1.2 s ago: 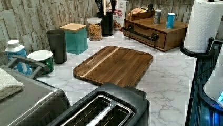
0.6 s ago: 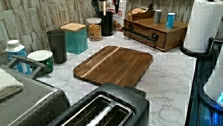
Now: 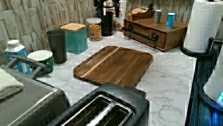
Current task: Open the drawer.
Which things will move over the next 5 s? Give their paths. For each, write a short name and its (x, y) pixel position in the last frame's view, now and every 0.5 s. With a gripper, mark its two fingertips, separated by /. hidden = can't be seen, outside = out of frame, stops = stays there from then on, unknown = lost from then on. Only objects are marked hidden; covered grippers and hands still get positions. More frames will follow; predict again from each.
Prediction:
black robot gripper: (99, 17)/(117, 17) (114, 23)/(128, 21) (122, 22)/(136, 19) (128, 22)/(142, 20) (126, 28)/(138, 25) (124, 34)/(135, 30) (124, 37)/(135, 32) (126, 38)/(137, 33) (128, 43)/(139, 37) (130, 48)/(141, 41) (126, 48)/(137, 42)

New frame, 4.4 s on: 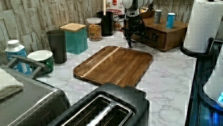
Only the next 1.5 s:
wooden drawer with black handle: (144, 35) (143, 36) (141, 37) (140, 37)
black robot gripper: (131, 48)/(141, 41) (127, 48)/(138, 42) (123, 47)/(134, 42) (120, 47)/(131, 43)

